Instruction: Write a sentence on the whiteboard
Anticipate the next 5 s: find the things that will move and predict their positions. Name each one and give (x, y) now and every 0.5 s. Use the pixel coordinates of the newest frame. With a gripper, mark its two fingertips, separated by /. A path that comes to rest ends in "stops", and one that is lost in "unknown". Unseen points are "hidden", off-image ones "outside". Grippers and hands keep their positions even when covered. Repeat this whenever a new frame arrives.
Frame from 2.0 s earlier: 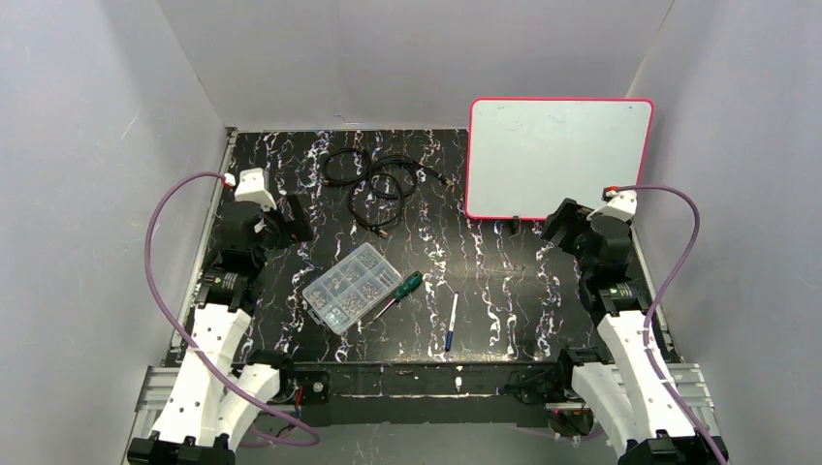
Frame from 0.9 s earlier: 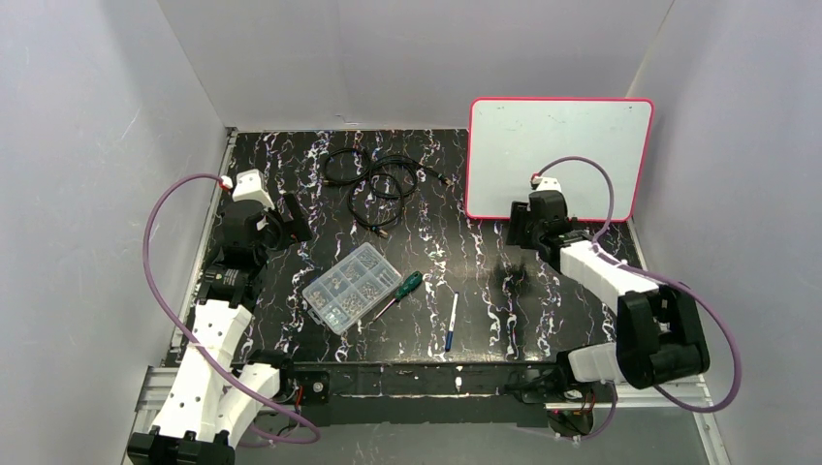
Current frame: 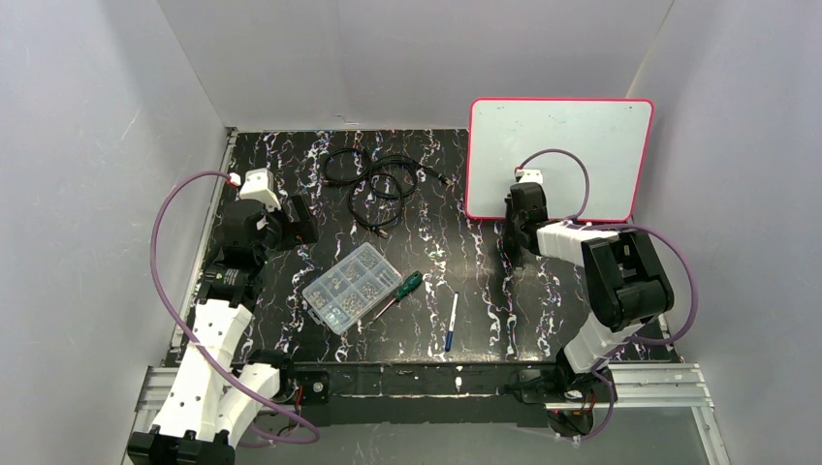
red-framed whiteboard: (557, 158) (557, 158) (533, 172) (513, 188) (502, 198) stops
white marker pen: (452, 319) (452, 319) (452, 319) (452, 319) (452, 319) (452, 319) (452, 319) (452, 319) (450, 317) (441, 306) (414, 244)
blue marker cap: (448, 342) (448, 342) (448, 342) (448, 342) (448, 342) (448, 342) (448, 342) (448, 342) (447, 340) (441, 330) (411, 275)
robot's left gripper: (277, 224)/(316, 217) (278, 223)/(317, 216) (279, 223)/(318, 216) (279, 223)/(318, 217) (279, 223)/(318, 217) (279, 223)/(318, 217) (265, 227)/(304, 214) (272, 232)/(311, 221) (275, 231)/(314, 222) (306, 238)/(342, 238) (355, 251)/(378, 254)
robot's right gripper: (511, 223)/(518, 223) (512, 223)/(515, 223) (493, 238)/(496, 238) (476, 257)/(479, 256) (464, 269)/(468, 269) (455, 278)/(474, 276) (456, 296)/(473, 297) (449, 305)/(465, 306) (449, 308)/(455, 308) (440, 297)/(440, 297) (415, 237)/(415, 237)

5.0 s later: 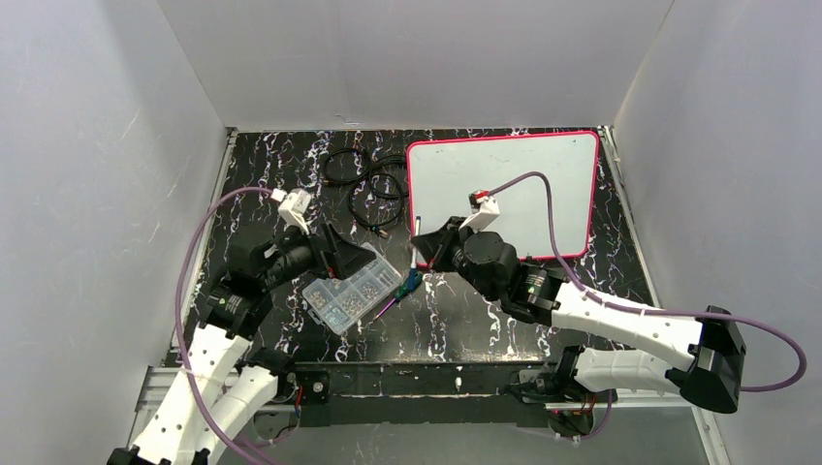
white marker pen: (415, 245) (406, 233) (405, 234) (406, 248) (416, 278) (419, 285) (419, 286) (419, 288) (420, 287) (430, 280) (461, 258)
blue marker cap: (412, 276) (402, 262) (398, 263) (390, 273) (395, 294) (398, 301) (399, 303) (399, 304) (400, 303) (402, 299) (400, 295)
robot's left gripper: (353, 249)/(376, 253) (404, 270)/(413, 273) (411, 270)/(413, 270) (390, 282)/(392, 285) (394, 307)/(395, 311) (399, 310)/(400, 314) (400, 314)/(401, 317) (401, 316)/(402, 319) (403, 316)/(403, 319) (399, 308)/(400, 312) (394, 301)/(396, 305)
robot's right gripper: (416, 238)/(416, 238) (407, 223)/(407, 223) (409, 225)/(410, 225) (427, 213)/(458, 207) (421, 270)/(433, 264) (417, 288)/(423, 284) (412, 290)/(418, 286) (413, 295)/(415, 294) (416, 293)/(416, 293) (435, 272)/(435, 271) (453, 261)/(453, 261)

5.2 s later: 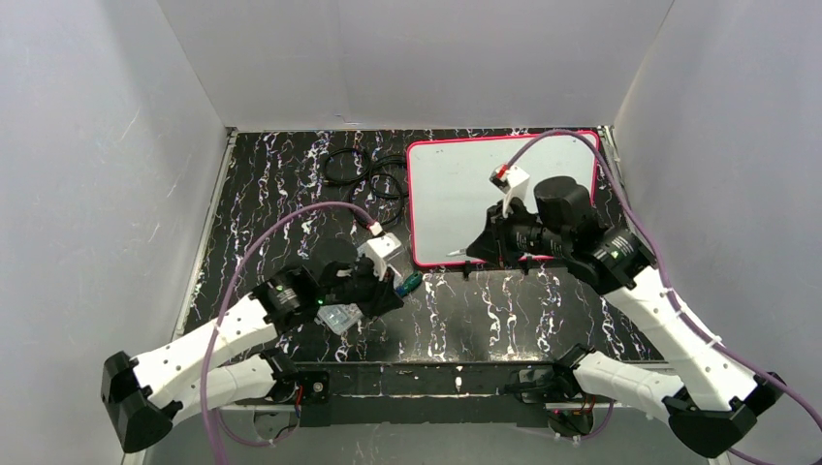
white marker pen: (474, 249) (514, 236) (527, 233) (523, 233) (514, 228) (503, 224) (500, 224) (498, 225) (495, 224) (478, 203) (451, 200)
blue marker cap: (399, 294) hidden hidden hidden (429, 316) stops
robot's left gripper: (402, 300)/(404, 303) (417, 311)/(420, 313) (422, 314)/(428, 317) (419, 309)/(440, 320) (410, 258)/(433, 274) (397, 181)/(414, 188) (407, 166)/(416, 170) (412, 170)/(416, 171) (411, 186)/(412, 186) stops
robot's right gripper: (468, 248)/(469, 247) (512, 226)/(513, 226) (517, 229)/(518, 229) (516, 229)/(517, 229) (508, 221)/(510, 221) (498, 221)/(499, 221) (498, 222)/(499, 222) (495, 224)/(497, 224) (493, 224)/(494, 224) (476, 197)/(477, 196) (444, 196)/(445, 196)

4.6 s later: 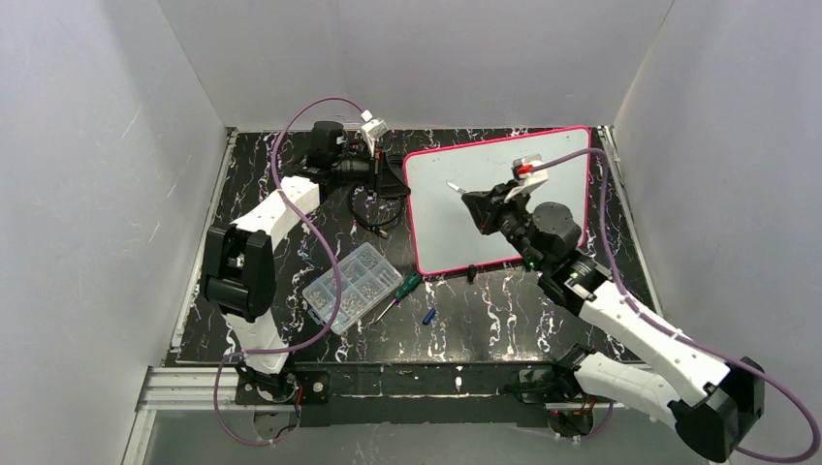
white marker pen: (470, 198) (443, 200) (440, 196) (436, 192) (437, 190) (446, 188) (442, 191) (435, 194) (435, 193) (435, 209) (436, 215)
robot's right gripper: (466, 193)/(467, 193) (440, 194)/(442, 194) (436, 187)/(437, 187) (432, 186)/(433, 186) (436, 185)/(437, 185) (446, 182)/(447, 182) (439, 182)/(441, 182) (432, 189)/(434, 188) (434, 188)/(435, 187) (432, 204)/(434, 204) (435, 213)/(436, 212)

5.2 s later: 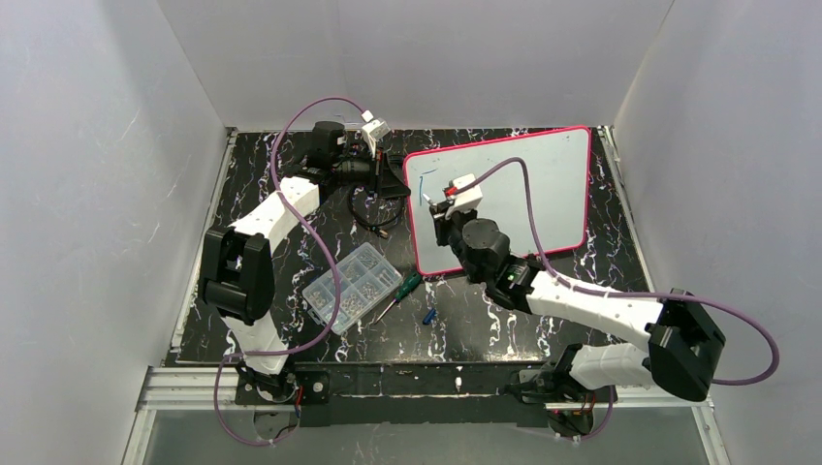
white marker pen: (437, 209) (433, 209) (437, 207) (446, 201) (448, 205) (445, 207) (447, 217) stops
robot's right gripper: (434, 205)/(435, 205) (431, 203)/(432, 202) (435, 200)/(437, 200) (444, 194)/(445, 194) (447, 200)/(448, 199) (443, 200)/(445, 200) (444, 212)/(445, 211) (446, 206)/(448, 206) (446, 201)/(447, 201) (448, 208)/(449, 207) (451, 212)/(453, 212)

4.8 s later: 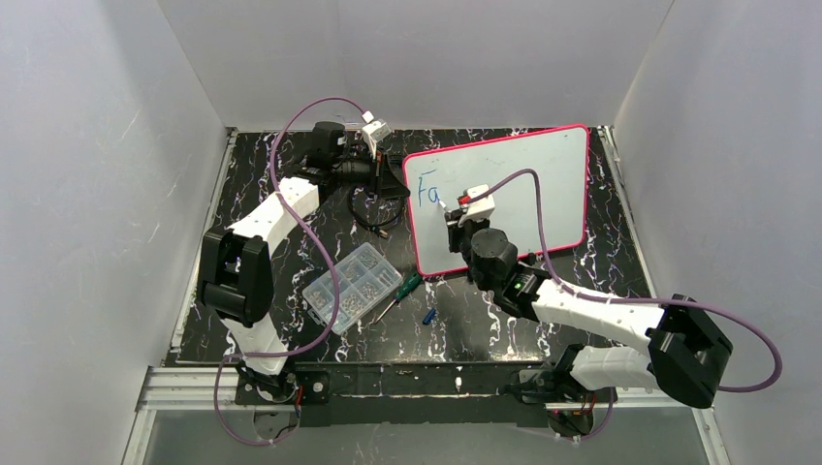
white marker pen: (451, 216) (455, 216) (456, 214) (455, 209) (457, 209) (459, 215) (459, 205) (456, 200) (460, 203) (461, 207) (466, 205)
robot's right gripper: (450, 211)/(451, 211) (453, 212)/(454, 212) (455, 206)/(456, 205) (452, 202)/(453, 202) (456, 201)/(457, 200) (458, 210)/(459, 209) (460, 200)/(461, 200) (454, 193)/(455, 193) (462, 194)/(463, 194) (459, 200)/(460, 200) (468, 196)/(469, 196)

